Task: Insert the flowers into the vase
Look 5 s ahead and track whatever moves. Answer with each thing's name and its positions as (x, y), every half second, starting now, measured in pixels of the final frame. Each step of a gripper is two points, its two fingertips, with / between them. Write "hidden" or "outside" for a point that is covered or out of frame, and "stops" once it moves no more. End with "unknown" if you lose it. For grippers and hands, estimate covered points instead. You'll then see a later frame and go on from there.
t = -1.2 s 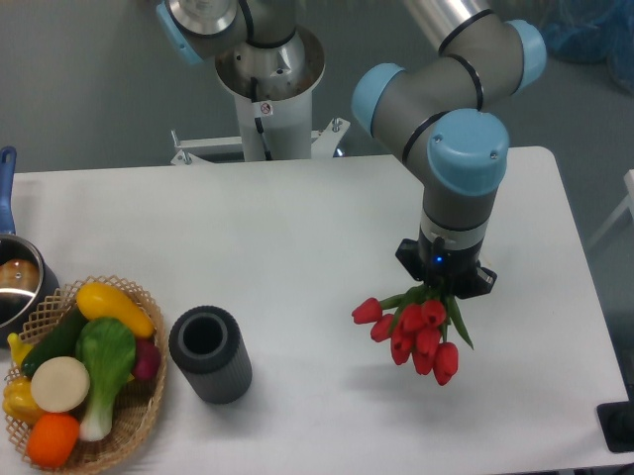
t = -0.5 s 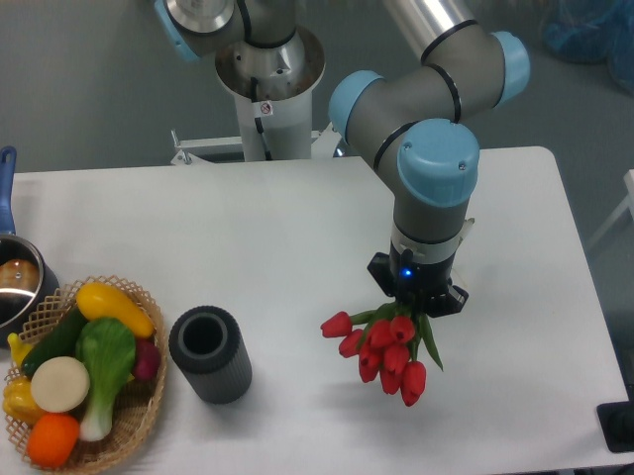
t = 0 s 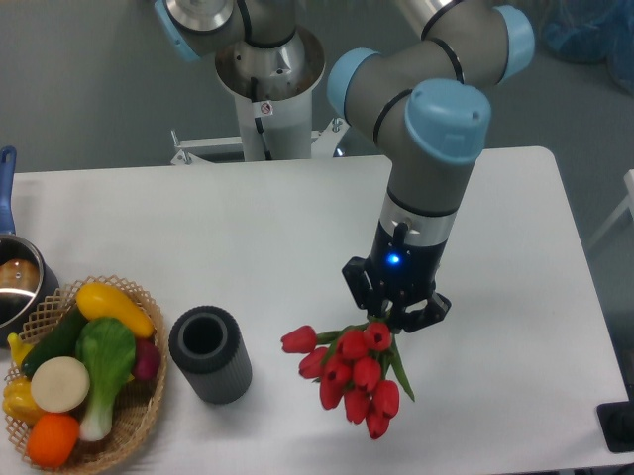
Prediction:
red tulip bouquet: (357, 366) (300, 386) (236, 348) (210, 265) (197, 247) (186, 237) (180, 245) (171, 263) (162, 282) (162, 295) (163, 309)
gripper: (382, 337)/(378, 335) (333, 365)/(329, 362) (273, 344)/(265, 337) (234, 284)/(226, 275) (216, 274)/(208, 262) (205, 264)/(197, 253) (196, 271)/(190, 262) (191, 287)/(185, 279) (177, 300)/(172, 292) (172, 316)/(167, 307) (177, 323)/(172, 314)

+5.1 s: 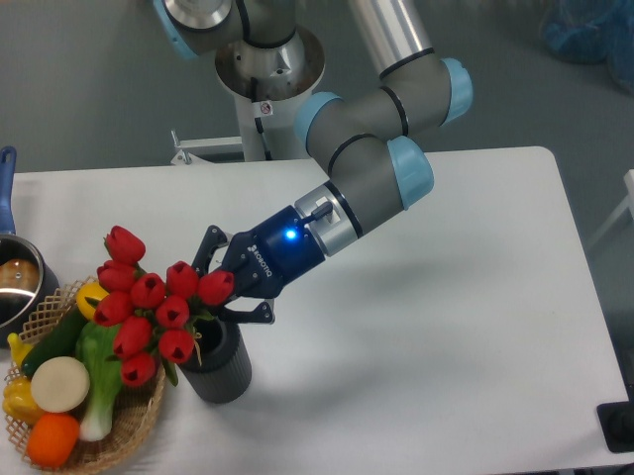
red tulip bouquet: (163, 311) (168, 316) (173, 318) (177, 318) (179, 322) (176, 331) stops
gripper: (177, 323)/(172, 315) (181, 329)/(176, 321) (186, 330)/(180, 320) (193, 329)/(187, 319) (202, 334)/(192, 319) (216, 345)/(191, 307) (235, 346)/(201, 294) (299, 317)/(252, 270) (384, 305)/(332, 268) (466, 278)/(411, 253) (490, 242)/(436, 222)

